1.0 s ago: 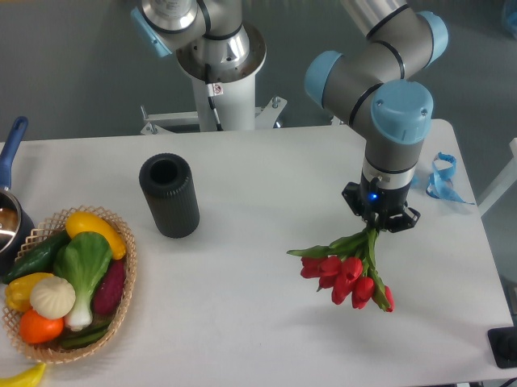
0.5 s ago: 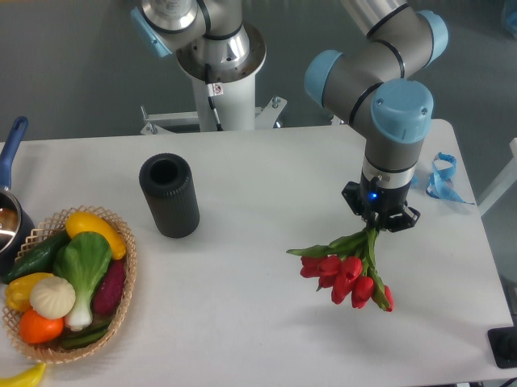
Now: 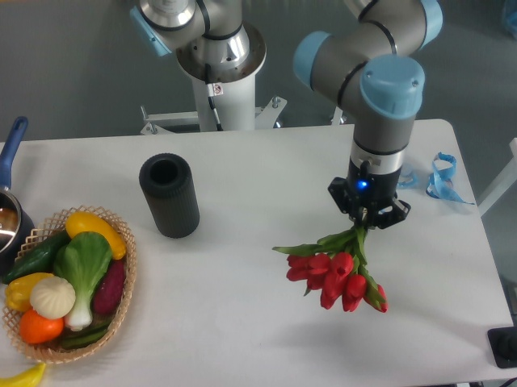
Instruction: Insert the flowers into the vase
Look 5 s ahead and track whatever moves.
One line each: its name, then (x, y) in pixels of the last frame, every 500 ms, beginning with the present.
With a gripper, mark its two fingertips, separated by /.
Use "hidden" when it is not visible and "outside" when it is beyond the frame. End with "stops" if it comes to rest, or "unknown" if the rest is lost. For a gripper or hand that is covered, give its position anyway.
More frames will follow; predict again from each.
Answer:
red tulip bouquet: (339, 265) (299, 267) (205, 227) (141, 143) (119, 123) (111, 124) (107, 124) (113, 128) (128, 137) (143, 147) (152, 153)
gripper: (363, 230)/(363, 230) (315, 234)/(315, 234) (214, 233)/(214, 233) (153, 170)/(152, 170) (135, 154)/(133, 152) (130, 157)/(127, 154) (128, 157)/(125, 154) (134, 162)/(131, 158) (145, 166)/(140, 159) (167, 173)/(139, 142) (178, 171)/(149, 141)

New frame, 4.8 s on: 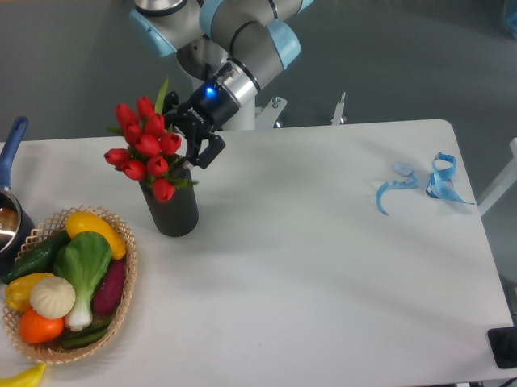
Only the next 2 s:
gripper: (170, 173)/(142, 142) (193, 169)/(161, 141) (223, 155)/(186, 133) (302, 149)/(260, 137) (383, 144)/(338, 135)

